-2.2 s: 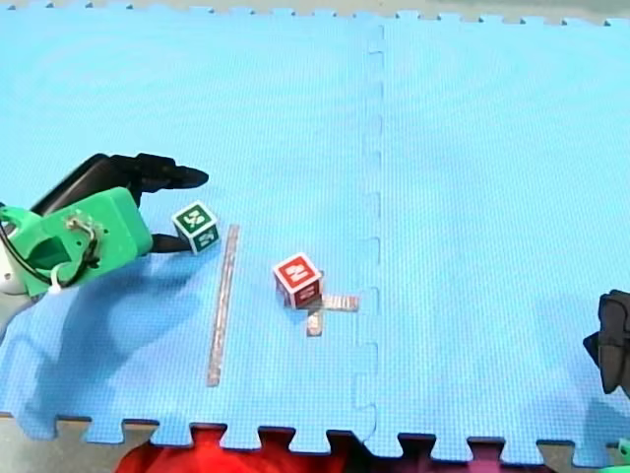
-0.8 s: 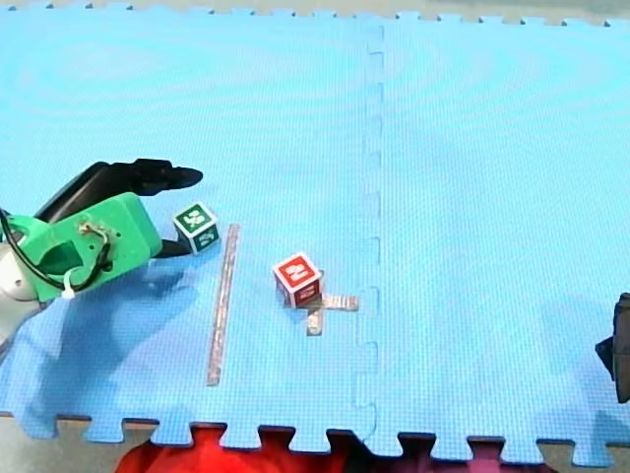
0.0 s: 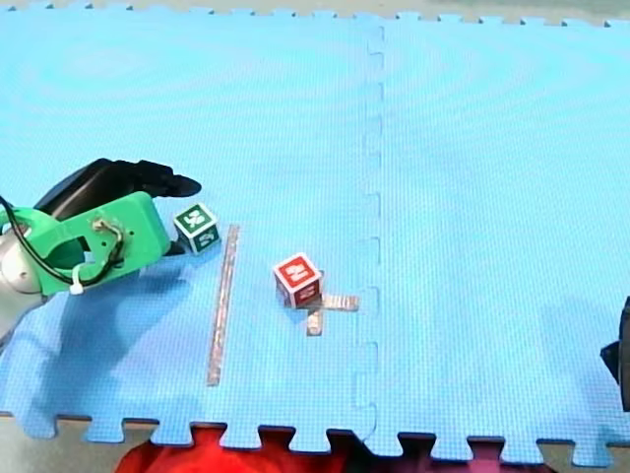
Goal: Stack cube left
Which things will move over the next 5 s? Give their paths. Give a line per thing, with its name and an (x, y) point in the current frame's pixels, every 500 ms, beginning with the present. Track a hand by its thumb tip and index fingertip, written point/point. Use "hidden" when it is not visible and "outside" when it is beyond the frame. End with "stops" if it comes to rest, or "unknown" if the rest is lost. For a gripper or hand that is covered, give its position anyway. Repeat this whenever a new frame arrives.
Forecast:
green cube: (196, 228) (197, 228) (198, 226) (199, 222) (204, 236) (207, 246) (207, 245) (222, 249) (228, 251) stops
left robot hand: (186, 248)/(200, 188) (186, 247)/(204, 193) (185, 242)/(205, 193) (189, 237)/(207, 191) (189, 240)/(211, 204) (187, 245)/(210, 212) (184, 249)/(204, 214) (191, 242)/(208, 217) (199, 222)/(216, 205) (200, 226)/(220, 181) (200, 243)/(222, 158)
right robot hand: (628, 404)/(627, 409) (628, 407)/(628, 412) (628, 408)/(628, 414) (628, 411)/(626, 415) (628, 414)/(626, 418) (628, 415)/(625, 420) (628, 416)/(622, 420) (628, 418)/(615, 417) (628, 419)/(609, 414) stops

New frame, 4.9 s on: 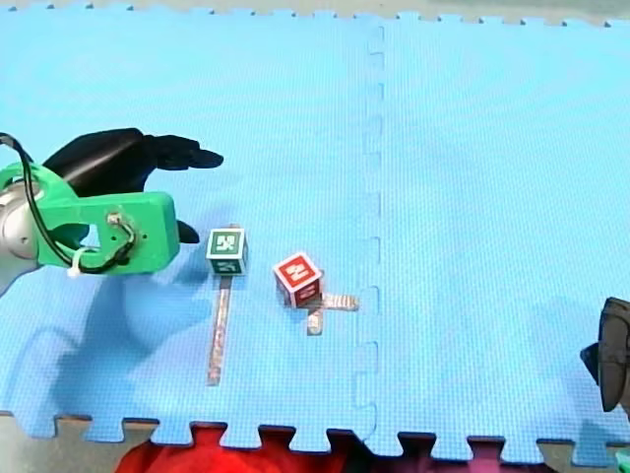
green cube: (227, 251) (227, 251) (227, 251) (227, 251) (227, 252) (230, 247) (237, 234) (240, 219) (245, 211) (257, 209) (269, 210)
left robot hand: (198, 239)/(222, 160) (209, 258)/(224, 159) (217, 273)/(231, 182) (220, 279)/(234, 211) (223, 276)/(236, 226) (226, 268)/(241, 226) (229, 256)/(249, 212) (230, 244)/(255, 198) (234, 236)/(261, 190) (244, 235)/(274, 189) (256, 235)/(287, 191)
right robot hand: (628, 418)/(607, 410) (628, 418)/(613, 413) (628, 418)/(614, 413) (628, 421)/(617, 417) (628, 423)/(614, 420) (628, 424)/(611, 418) (628, 426)/(607, 415) (628, 427)/(603, 413) (626, 429)/(599, 413) (624, 430)/(596, 412) (620, 430)/(591, 411)

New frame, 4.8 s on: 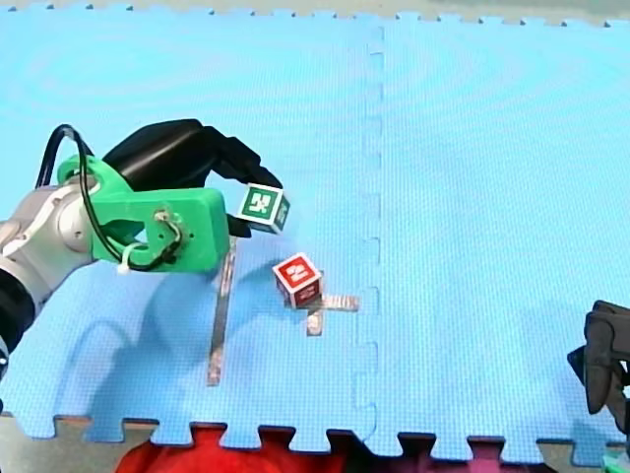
green cube: (264, 208) (277, 213) (283, 218) (287, 220) (291, 225) (296, 236) (299, 245) (299, 250) stops
left robot hand: (250, 234)/(282, 188) (263, 238)/(296, 194) (268, 241)/(300, 199) (272, 243)/(305, 202) (277, 247)/(311, 206) (282, 257)/(316, 217) (284, 265)/(319, 227) (285, 270)/(320, 233) stops
right robot hand: (622, 431)/(594, 412) (617, 429)/(588, 411) (614, 427)/(585, 409) (613, 424)/(584, 406) (612, 422)/(583, 403) (612, 422)/(583, 403) (613, 423)/(584, 404) (616, 424)/(586, 406) stops

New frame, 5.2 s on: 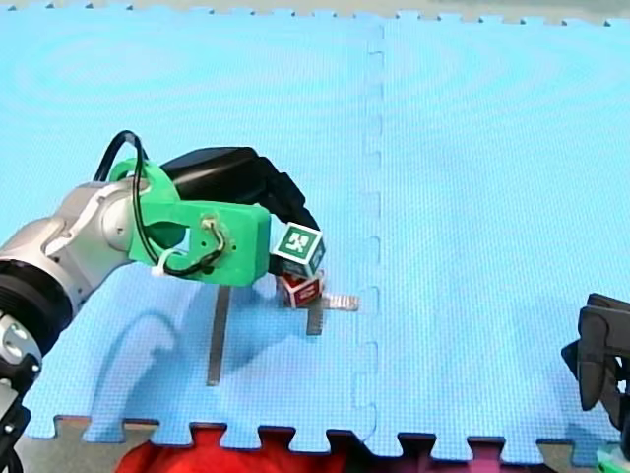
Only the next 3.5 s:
green cube: (298, 250) (296, 252) (294, 258) (294, 263) (294, 264) (296, 261) stops
left robot hand: (285, 270)/(319, 233) (282, 272)/(316, 235) (281, 278)/(314, 241) (281, 283)/(314, 246) (280, 284)/(313, 247) (282, 287)/(311, 233) (286, 285)/(321, 201) (289, 280)/(328, 171)
right robot hand: (616, 426)/(586, 409) (617, 425)/(588, 407) (617, 428)/(588, 410) (613, 431)/(584, 415) (609, 435)/(578, 417) stops

